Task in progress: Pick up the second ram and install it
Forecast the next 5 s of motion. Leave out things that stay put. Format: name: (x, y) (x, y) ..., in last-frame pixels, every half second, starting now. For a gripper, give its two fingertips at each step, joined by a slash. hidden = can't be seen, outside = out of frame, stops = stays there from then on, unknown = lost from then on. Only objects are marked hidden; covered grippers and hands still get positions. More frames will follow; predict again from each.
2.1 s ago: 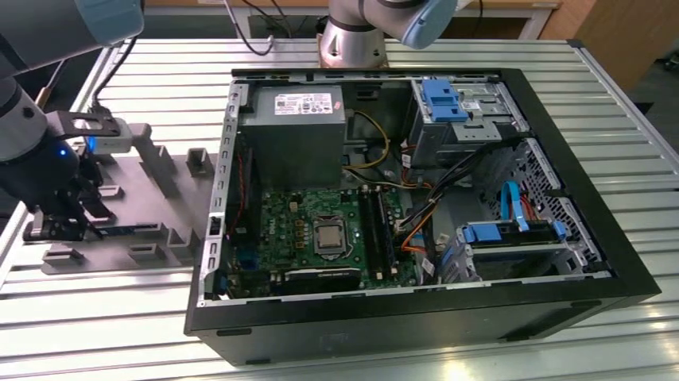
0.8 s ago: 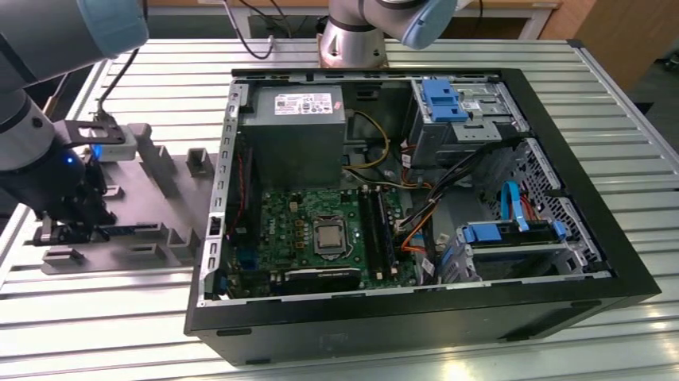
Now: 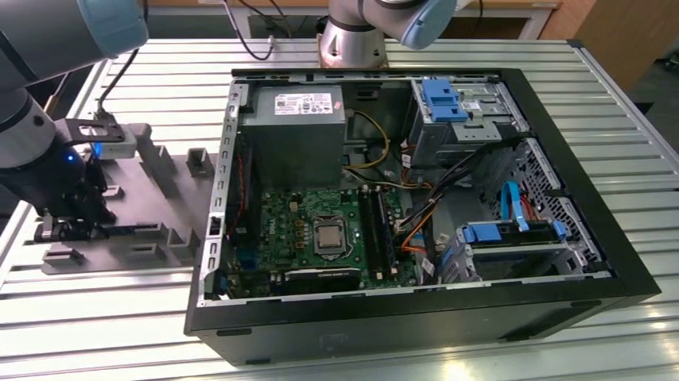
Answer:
blue RAM stick: (112, 230) (112, 230) (112, 230) (112, 229) (112, 229) (112, 229) (108, 225) (101, 220) (94, 212) (86, 204) (76, 194)
black robot gripper: (108, 237)/(116, 221) (109, 235)/(115, 223) (110, 232)/(114, 225) (110, 231)/(112, 226) (110, 231)/(112, 226) (110, 231)/(112, 226) (106, 226)/(108, 222) (99, 221)/(101, 217) (91, 214)/(93, 209) (82, 205)/(84, 201) (73, 195)/(75, 191)

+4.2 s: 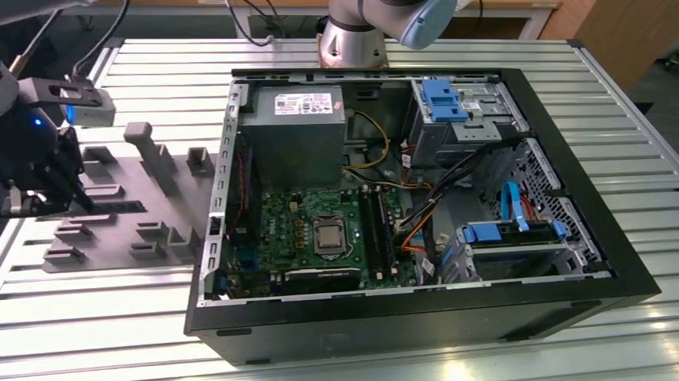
blue RAM stick: (91, 210) (82, 200) (73, 190) (63, 181) (57, 175) (51, 168) (45, 158) (34, 149) (23, 140) stops
black robot gripper: (88, 211)/(90, 206) (78, 201)/(81, 197) (69, 191)/(71, 187) (59, 182)/(61, 178) (52, 176)/(54, 171) (45, 169)/(47, 165) (37, 160)/(39, 156) (27, 152)/(29, 147) (17, 143)/(19, 138) stops

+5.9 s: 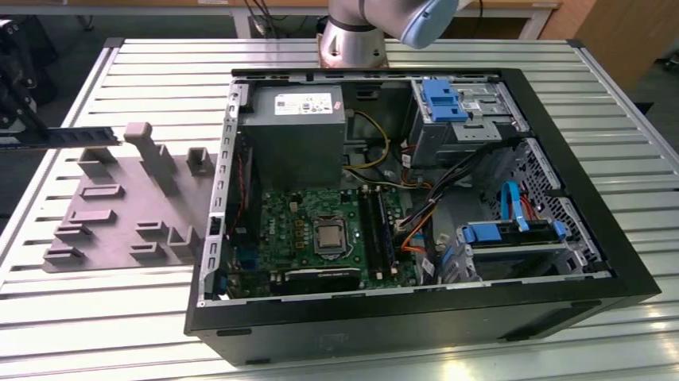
blue RAM stick: (46, 138) (48, 137) (51, 136) (54, 135) (57, 134) (68, 133) (84, 133) (103, 133) (132, 132) (139, 132) (146, 133)
black robot gripper: (40, 139)/(42, 134) (43, 138)/(45, 133) (45, 137)/(47, 132) (48, 136)/(50, 131) (50, 135)/(53, 130) (62, 134)/(64, 130) (78, 134)/(80, 130) (98, 134)/(100, 130) (127, 133)/(129, 129) (135, 133)/(137, 129) (142, 133)/(144, 129)

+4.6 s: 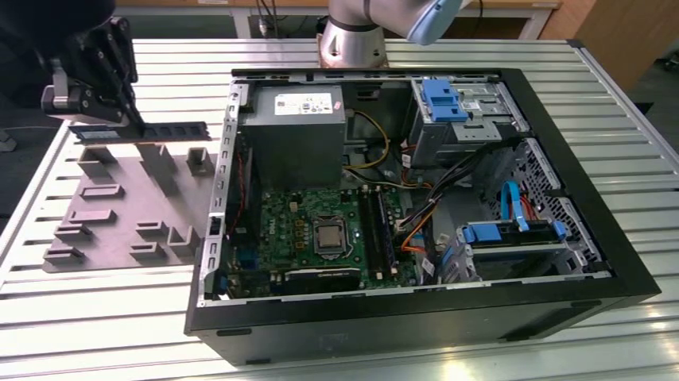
blue RAM stick: (140, 132) (148, 133) (160, 133) (178, 132) (199, 131) (219, 131) (238, 131) (256, 131) (274, 130) (292, 130) (309, 129)
black robot gripper: (136, 133)/(138, 129) (144, 133)/(146, 129) (156, 133)/(158, 129) (175, 133)/(177, 129) (194, 132)/(197, 128) (213, 132)/(215, 128) (232, 132)/(234, 128) (250, 132)/(251, 128) (268, 131)/(269, 127) (287, 131)/(288, 126) (306, 130)/(307, 126)

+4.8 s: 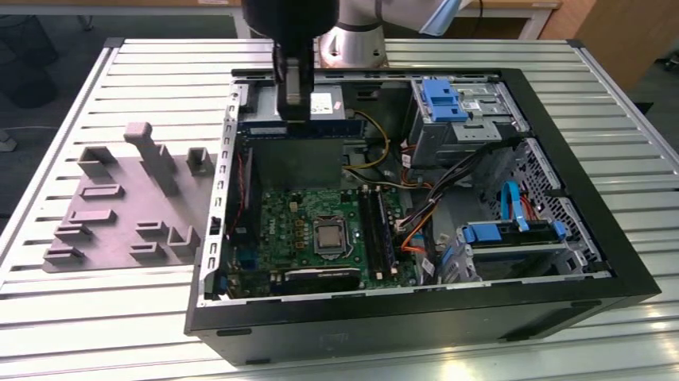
blue RAM stick: (302, 129) (320, 129) (336, 129) (353, 129) (369, 128) (383, 128) (388, 128) stops
black robot gripper: (298, 130)/(299, 126) (317, 130)/(318, 126) (335, 130)/(335, 126) (352, 130)/(351, 125) (368, 129)/(367, 125) (382, 129)/(381, 125) (387, 129)/(385, 125) stops

